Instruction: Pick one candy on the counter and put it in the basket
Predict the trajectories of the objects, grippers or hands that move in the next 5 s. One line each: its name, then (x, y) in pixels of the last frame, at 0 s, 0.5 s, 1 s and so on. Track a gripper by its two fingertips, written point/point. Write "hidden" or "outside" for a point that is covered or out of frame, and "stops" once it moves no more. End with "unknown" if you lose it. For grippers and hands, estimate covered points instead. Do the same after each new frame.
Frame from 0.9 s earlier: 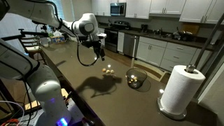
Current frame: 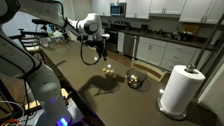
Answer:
gripper: (105, 61)/(101, 58) (109, 63)/(104, 60) (114, 68)/(109, 65) (114, 72)/(109, 68) (115, 73)/(110, 69) (116, 77)/(111, 72) (118, 81)/(113, 77) (118, 79)/(115, 77) (117, 79)/(116, 78) (116, 81)/(112, 78) (115, 81)/(110, 77)

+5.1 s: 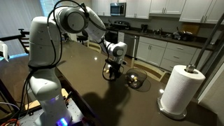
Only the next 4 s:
small wrapped candy: (113, 78) (113, 78) (112, 76) (113, 69) (118, 67) (125, 66) (132, 65) (130, 66) (129, 67)
gripper: (114, 81)/(110, 78) (113, 81)/(111, 79) (112, 79)/(111, 78) (112, 71)/(111, 71) (118, 64)/(118, 64) (128, 64)/(127, 63) (131, 67)/(131, 66) (132, 68)/(130, 64) (126, 69)/(124, 64)

